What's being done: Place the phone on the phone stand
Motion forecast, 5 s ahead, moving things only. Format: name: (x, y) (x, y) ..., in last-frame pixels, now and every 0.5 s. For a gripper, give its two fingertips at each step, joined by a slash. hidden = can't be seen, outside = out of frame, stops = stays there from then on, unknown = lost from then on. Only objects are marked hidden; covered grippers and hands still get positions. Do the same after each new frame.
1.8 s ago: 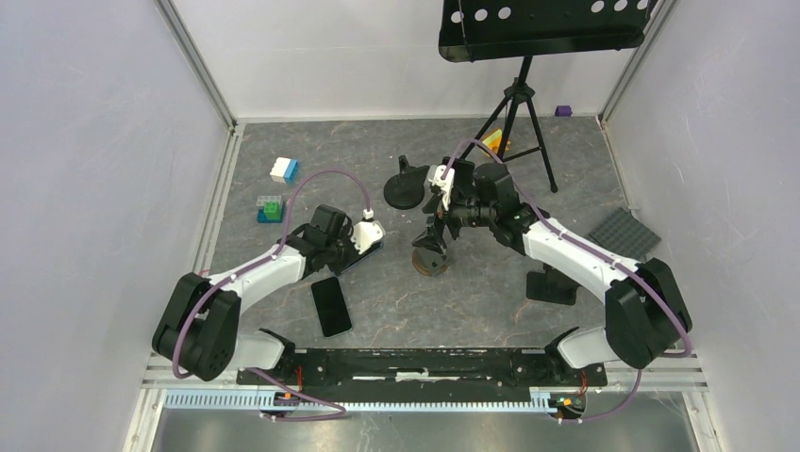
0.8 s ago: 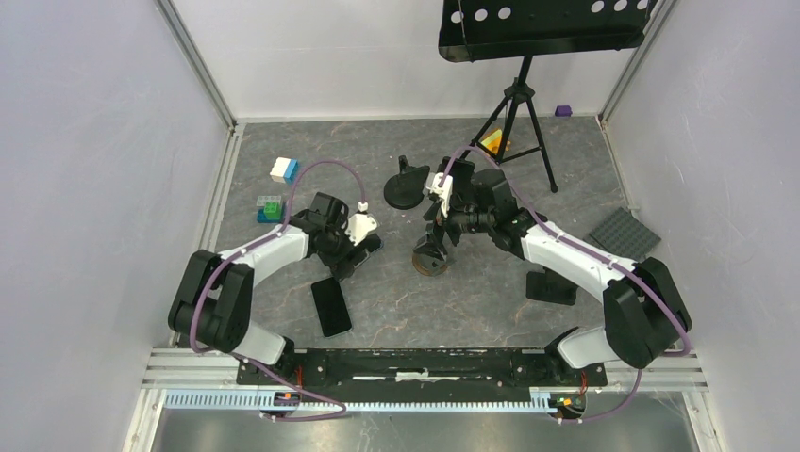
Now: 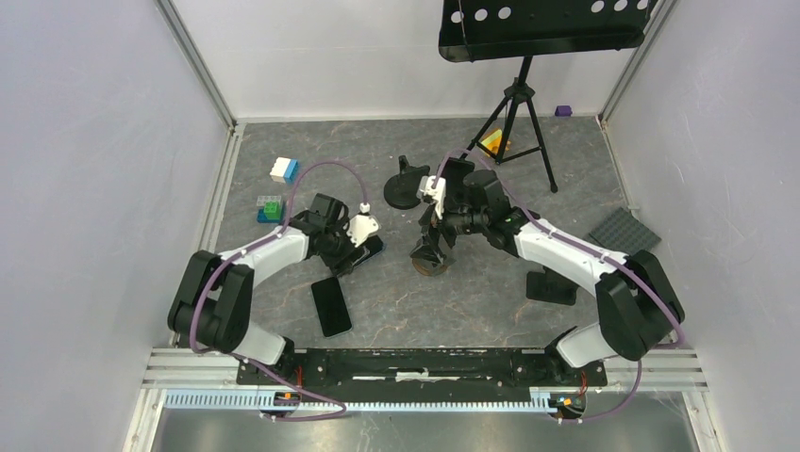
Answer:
blue-edged phone: (359, 255) (355, 256) (352, 256) (352, 255) (354, 256) (355, 256) (354, 258) (356, 258) (358, 254) (366, 241) (391, 214)
left gripper: (352, 270)/(341, 256) (348, 274)/(339, 255) (346, 273)/(339, 253) (348, 270)/(341, 251) (350, 271)/(344, 252) (351, 271)/(345, 252) (351, 272)/(345, 253) (350, 277)/(343, 253) (334, 275)/(339, 250) (320, 263)/(340, 241) (346, 229)/(353, 209)
right gripper: (412, 253)/(439, 262) (396, 258)/(421, 263) (382, 253)/(405, 262) (370, 247)/(391, 260) (361, 249)/(382, 262) (364, 253)/(379, 262) (365, 255)/(375, 264) (371, 257)/(379, 266) (379, 250)/(385, 260) (394, 237)/(397, 248) (420, 220)/(415, 229)

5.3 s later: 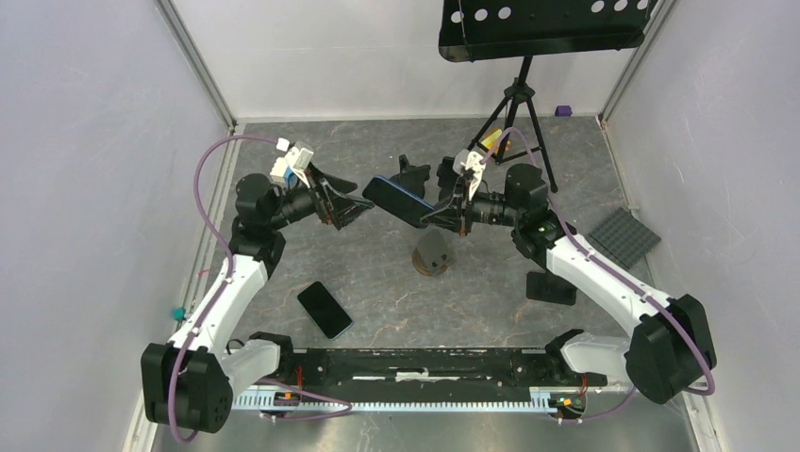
blue-edged phone: (399, 201) (405, 185) (407, 188) (410, 193) (422, 215) (431, 237) stops
left gripper: (371, 206)/(356, 186) (390, 201)/(377, 179) (401, 194)/(389, 180) (405, 190)/(397, 182) (419, 211)/(412, 203) (432, 234)/(425, 224) (437, 236)/(429, 225) (439, 235)/(430, 223) (439, 239)/(431, 224) stops
right gripper: (428, 212)/(421, 221) (431, 202)/(425, 210) (432, 205)/(426, 212) (435, 204)/(428, 221) (474, 185)/(458, 212) (505, 179)/(483, 205) (505, 188)/(484, 213) (504, 193)/(482, 218) stops

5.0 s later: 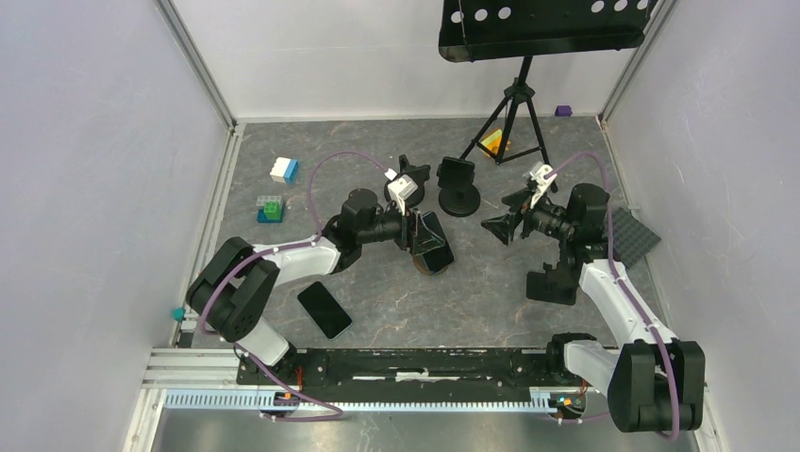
blue-edged phone: (432, 242) (432, 242) (431, 241) (429, 241) (407, 236) (383, 231) (349, 215) (328, 200) (326, 202) stops
phone stand with round wooden base: (430, 256) (430, 256) (430, 256) (429, 256) (410, 253) (389, 248) (357, 232) (341, 221) stops
left gripper: (442, 245)/(431, 225) (427, 245)/(422, 225) (377, 264)/(402, 246) (358, 265)/(383, 244) (348, 256)/(367, 229) (337, 249)/(351, 215) (323, 252)/(336, 218) (310, 275)/(331, 242) (312, 259)/(326, 224) (314, 240)/(321, 204) (317, 221)/(316, 184)
right gripper: (502, 199)/(481, 222) (497, 211)/(478, 234) (473, 258)/(464, 278) (447, 256)/(452, 275) (423, 251)/(429, 269) (399, 246)/(405, 263) (366, 232)/(372, 250) (345, 221)/(352, 237) (346, 226)/(358, 243) (348, 231)/(364, 250) (350, 236)/(370, 256)

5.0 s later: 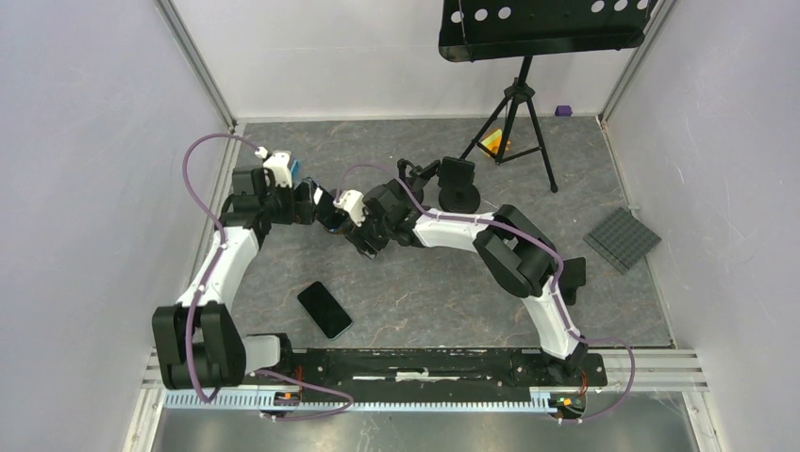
blue-edged phone: (326, 207) (325, 208) (328, 204) (332, 200) (332, 201) (330, 199) (328, 198) (326, 193) stops
left gripper: (316, 222)/(316, 185) (326, 200)/(313, 165) (333, 193)/(320, 154) (334, 192)/(324, 153) (325, 205)/(319, 167) (322, 252)/(338, 226) (325, 252)/(348, 221) (322, 245)/(347, 216) (318, 240)/(344, 214) (315, 250)/(341, 223) (312, 264)/(337, 235)
right gripper: (350, 236)/(370, 256) (348, 240)/(372, 260) (349, 243)/(376, 263) (354, 249)/(383, 267) (366, 263)/(396, 278) (379, 276)/(413, 285) (381, 280)/(418, 287) (386, 283)/(424, 287) (392, 285)/(431, 287) (444, 274)/(477, 278) (504, 258)/(531, 269)

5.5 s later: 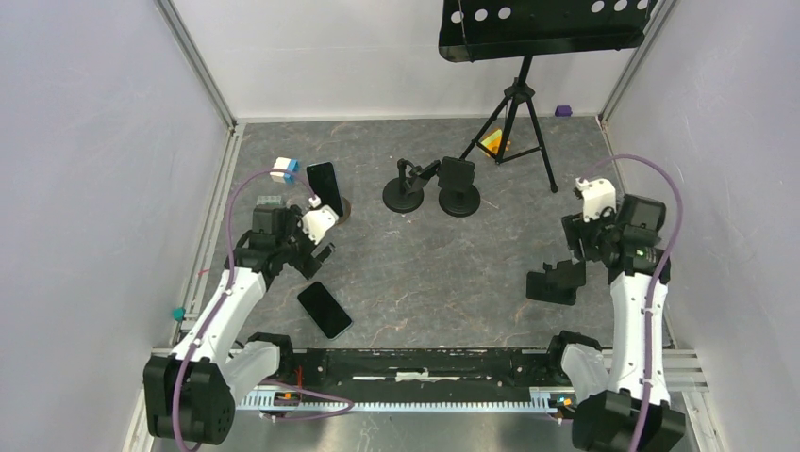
black phone: (325, 310) (325, 310) (325, 310) (325, 310) (324, 310) (323, 311) (328, 311) (341, 310) (369, 289) (372, 283) (373, 278)
black folding phone stand: (555, 281) (548, 277) (542, 274) (502, 264) (465, 257) stops
left gripper: (309, 277)/(332, 247) (308, 285)/(333, 257) (307, 293)/(334, 267) (301, 304)/(331, 283) (296, 314)/(332, 293) (303, 330)/(346, 297) (313, 332)/(357, 297) (330, 326)/(365, 294) (360, 305)/(381, 265) (362, 306)/(377, 264) (362, 308)/(372, 264)
right gripper: (566, 242)/(586, 260) (562, 241)/(579, 258) (557, 240)/(571, 256) (505, 229)/(522, 242) (451, 223)/(472, 231) (445, 228)/(468, 232) (449, 227)/(473, 229) (455, 230)/(477, 237) (450, 237)/(476, 241) (428, 249)/(452, 251) (405, 261)/(426, 263)

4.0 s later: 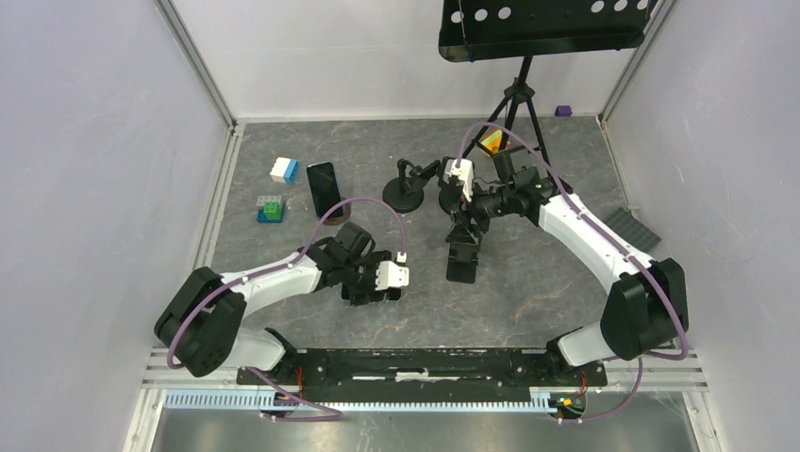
black phone: (371, 287) (372, 283) (373, 278) (376, 274) (385, 267) (395, 261) (410, 253) (422, 249) (432, 247) (447, 241) (451, 241)
left gripper: (362, 303)/(382, 263) (362, 306)/(377, 264) (362, 308)/(371, 264) (361, 309)/(367, 263) (362, 304)/(366, 257) (363, 298)/(366, 250) (377, 284)/(375, 240) (405, 268)/(399, 241) (424, 257)/(415, 243) (437, 252)/(427, 240) (444, 254)/(434, 243)
right gripper: (450, 237)/(476, 241) (427, 249)/(450, 252) (404, 261)/(424, 263) (390, 269)/(408, 271) (404, 259)/(417, 265) (418, 249)/(426, 259) (436, 240)/(441, 253) (450, 234)/(465, 251) (462, 229)/(489, 251) (481, 218)/(475, 249) (473, 221)/(466, 243)

